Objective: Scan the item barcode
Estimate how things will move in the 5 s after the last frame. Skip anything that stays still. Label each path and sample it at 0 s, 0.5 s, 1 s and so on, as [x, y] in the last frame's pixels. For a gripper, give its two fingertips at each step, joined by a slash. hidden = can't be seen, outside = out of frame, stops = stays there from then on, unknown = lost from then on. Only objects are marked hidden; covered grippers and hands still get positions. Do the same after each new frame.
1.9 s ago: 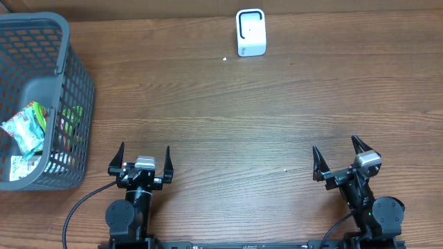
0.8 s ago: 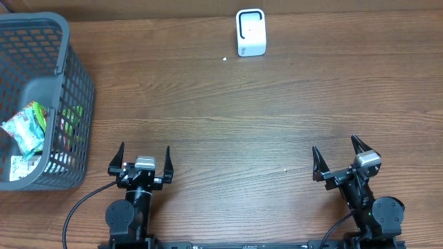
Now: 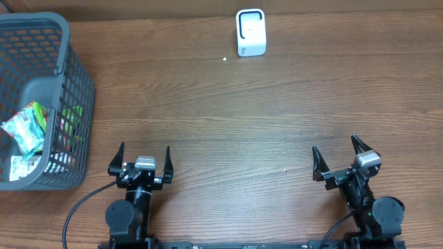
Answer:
small teal packet: [26, 133] [26, 133] [26, 133] hidden hidden hidden [30, 144] [33, 142] [37, 139] hidden hidden
robot's left gripper: [125, 144]/[163, 147] [127, 144]/[165, 147] [122, 143]/[162, 146] [115, 117]/[157, 119] [127, 79]/[166, 81] [26, 100]/[65, 67] outside/[9, 92] [13, 140]/[39, 113] [37, 147]/[59, 127] [45, 147]/[64, 130] [58, 139]/[58, 138]

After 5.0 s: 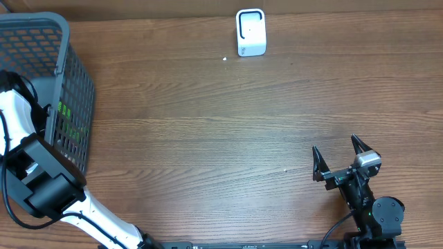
green snack bag: [52, 122] [40, 96] [36, 70] [95, 58] [196, 76] [234, 99] [231, 106] stops
small teal packet: hidden [33, 137] [47, 132] hidden hidden [55, 129] stops
robot's left gripper: [58, 139]/[58, 138] [30, 115]/[30, 115] outside [78, 71]/[78, 71] [205, 73]/[205, 73] [228, 105]/[234, 103] [204, 92]/[232, 84] [43, 77]/[82, 51] outside/[10, 107] [24, 149]/[47, 121] [52, 144]/[75, 121]

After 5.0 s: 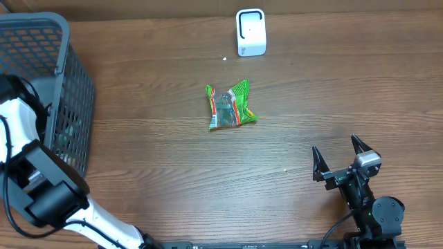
small teal packet: [57, 129] [55, 121] [56, 121] [56, 121] [57, 122] [50, 114] [29, 85] [37, 33] [146, 75] [180, 110] [190, 130]
robot's left gripper: [52, 144]/[75, 121] [65, 139]/[69, 135] [48, 123]/[48, 123] [17, 117]/[38, 97] [56, 143]/[75, 128] [68, 138]/[68, 137] [13, 94]/[13, 94] [41, 56]/[41, 56] [153, 90]/[153, 90] [175, 121]/[176, 120] [171, 123]/[190, 114]

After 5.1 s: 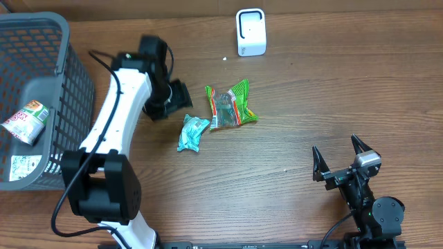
white tube with gold cap: [40, 165] [40, 165] [40, 165] [40, 165] [40, 165] [38, 168] [40, 158] [61, 105] [81, 53] [121, 78] [153, 110]
robot's left gripper: [167, 111]/[186, 102] [80, 72]/[110, 55] outside/[2, 102] [7, 169]/[25, 140] [38, 180]/[52, 155] [56, 177]/[60, 168] [53, 167]/[54, 163] [20, 123]/[21, 120] [77, 64]/[79, 64] [124, 90]/[125, 90] [155, 123]/[155, 123]

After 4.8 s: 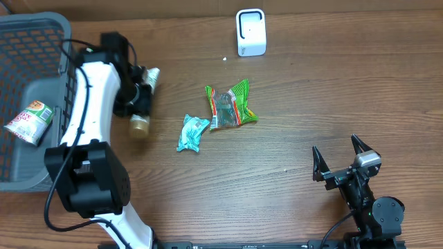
white tube with gold cap: [145, 102] [165, 120] [167, 123] stops
instant noodle cup: [30, 123] [30, 123] [30, 123] [30, 123] [30, 123] [30, 123] [30, 123] [33, 123] [36, 123] [38, 123] [39, 119]
robot's left gripper: [143, 113]/[144, 113] [157, 127]/[171, 128] [149, 92]/[170, 91] [30, 64]/[57, 46] outside/[13, 74] [15, 114]/[51, 100] [17, 111]/[53, 106] [17, 113]/[53, 110] [30, 128]/[65, 124] [41, 135]/[66, 124] [55, 133]/[74, 120]

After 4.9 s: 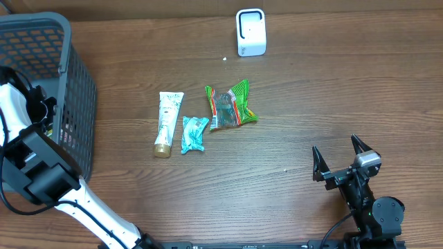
instant noodle cup: [40, 123] [32, 101] [24, 80] [55, 44] [150, 50] [232, 81] [279, 114] stops
robot's left gripper: [53, 133]/[72, 121] [42, 120]/[61, 106] [11, 74]/[35, 60] [25, 40]/[56, 30] [153, 44]/[179, 42] [256, 84]/[279, 84] [272, 111]/[292, 109] [273, 115]/[304, 110] [258, 84]/[291, 81] [220, 50]/[256, 48] [150, 28]/[196, 23]

